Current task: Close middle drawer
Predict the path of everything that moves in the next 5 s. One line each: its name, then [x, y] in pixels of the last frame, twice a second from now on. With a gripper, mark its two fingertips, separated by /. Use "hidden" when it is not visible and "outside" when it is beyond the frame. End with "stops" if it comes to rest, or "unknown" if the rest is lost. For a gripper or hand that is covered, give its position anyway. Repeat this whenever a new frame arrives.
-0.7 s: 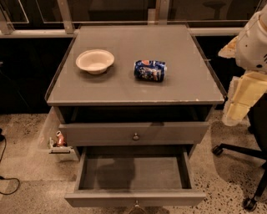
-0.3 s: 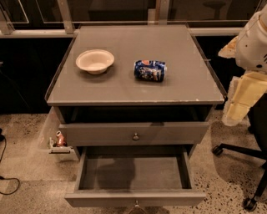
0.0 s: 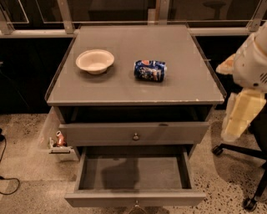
robot gripper: [217, 70]/[227, 138] [204, 113]/[214, 173] [194, 156]/[200, 188] [189, 185]/[189, 191] [189, 185]/[189, 190] [188, 187]/[189, 192] [188, 189]/[188, 195] [187, 191]/[187, 197] [188, 195]/[188, 199] [185, 196]/[185, 200] [179, 196]/[179, 200]

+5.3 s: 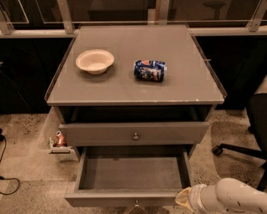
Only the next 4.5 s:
grey wooden drawer with metal knob: [135, 176] [135, 176] [135, 176] [135, 176] [135, 176] [135, 164] [135, 157] [135, 152] [135, 149] [135, 148]
robot gripper: [176, 198]/[176, 201] [171, 200]/[171, 204] [169, 201]/[169, 207] [169, 200]/[169, 211] [169, 199]/[169, 212] [172, 185]/[169, 212] [170, 177]/[168, 196] [169, 172]/[168, 176] [170, 165]/[169, 168] [172, 160]/[168, 180]

